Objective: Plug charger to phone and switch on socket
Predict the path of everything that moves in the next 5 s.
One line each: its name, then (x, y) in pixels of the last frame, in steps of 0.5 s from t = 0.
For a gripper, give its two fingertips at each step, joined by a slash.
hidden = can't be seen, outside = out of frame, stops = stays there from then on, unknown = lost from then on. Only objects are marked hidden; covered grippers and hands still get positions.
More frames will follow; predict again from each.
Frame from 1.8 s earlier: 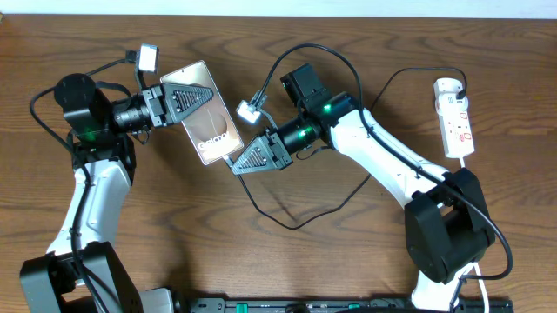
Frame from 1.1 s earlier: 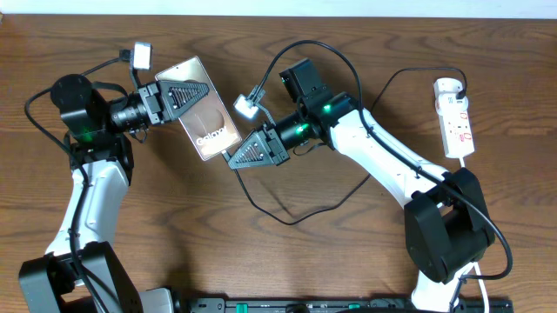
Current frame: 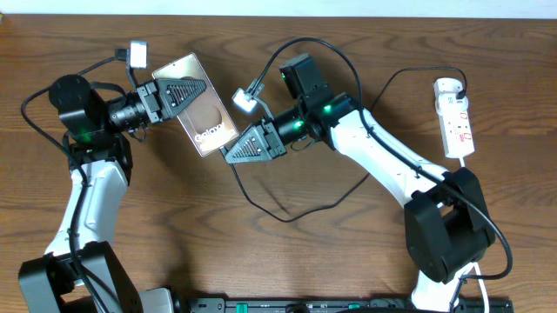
Galaxy smartphone: (196, 104) (184, 108) (169, 121) (181, 154) (197, 186) (202, 191) (206, 192) stops
black charger cable: (359, 183) (353, 183) (348, 183) (354, 190) (365, 194) (367, 198) (370, 199) (374, 201) stops
robot's left gripper: (205, 86)/(205, 86) (194, 90)/(194, 90) (167, 98)/(167, 98) (182, 149)/(183, 148) (195, 173)/(196, 172) (202, 180)/(203, 179) (200, 181)/(207, 175) (199, 183)/(215, 168) (196, 189)/(215, 170) (189, 194)/(209, 171) (184, 197)/(204, 172)
robot's right gripper: (227, 157)/(227, 156) (228, 159)/(229, 148) (232, 152)/(246, 144) (262, 142)/(289, 138) (283, 114)/(321, 107) (300, 106)/(343, 95) stops

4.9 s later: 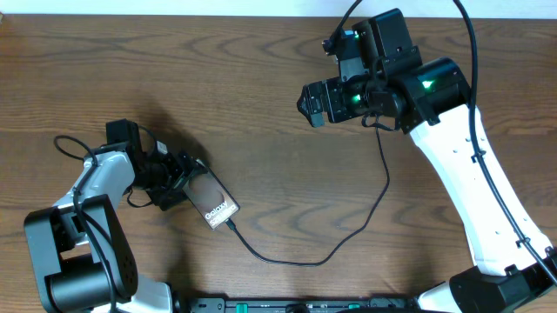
robot's left gripper: (184, 197)/(205, 172) (176, 198)/(198, 174) (161, 168)/(192, 150) (169, 138)/(203, 135) (168, 124)/(210, 119) (156, 115)/(205, 110) (154, 116)/(203, 111) (154, 118)/(203, 112) (154, 120)/(203, 114) stops
robot's right gripper: (300, 106)/(343, 95) (300, 106)/(343, 95) (306, 107)/(350, 97) (363, 107)/(413, 101) (437, 92)/(488, 101) (496, 82)/(538, 95) (488, 89)/(518, 102) (455, 98)/(481, 110) (443, 96)/(473, 105) (442, 98)/(471, 107) (436, 104)/(464, 114)

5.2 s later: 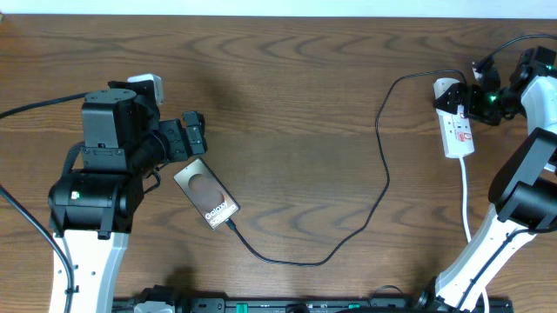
robot's left gripper: (155, 123)/(204, 117) (155, 124)/(204, 118) (155, 125)/(204, 119) (155, 125)/(204, 119) (155, 125)/(204, 119) (155, 125)/(204, 119) (155, 125)/(204, 119) (155, 125)/(204, 119) (155, 125)/(204, 119) (129, 132)/(184, 127) (129, 159)/(180, 159)
robot's right gripper: (435, 104)/(464, 114) (433, 103)/(461, 112) (432, 103)/(460, 113) (434, 104)/(459, 113) (433, 106)/(464, 119) (474, 85)/(516, 102) (483, 97)/(530, 120) (488, 101)/(537, 125) stops

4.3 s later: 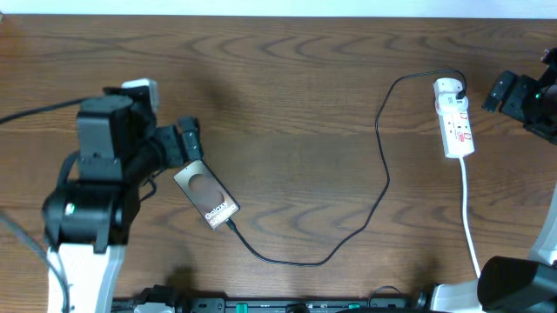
robot's left gripper: (147, 128)/(198, 122) (122, 144)/(177, 142) (131, 172)/(179, 168) (141, 182)/(186, 178) stops
robot's right gripper: (488, 101)/(537, 125) (488, 101)/(537, 125) (488, 101)/(537, 126) (488, 101)/(537, 126) (488, 101)/(537, 126) (488, 101)/(537, 126) (488, 73)/(536, 96) (410, 68)/(465, 66) (406, 157)/(454, 156) (402, 169)/(448, 170) (396, 179)/(440, 181)

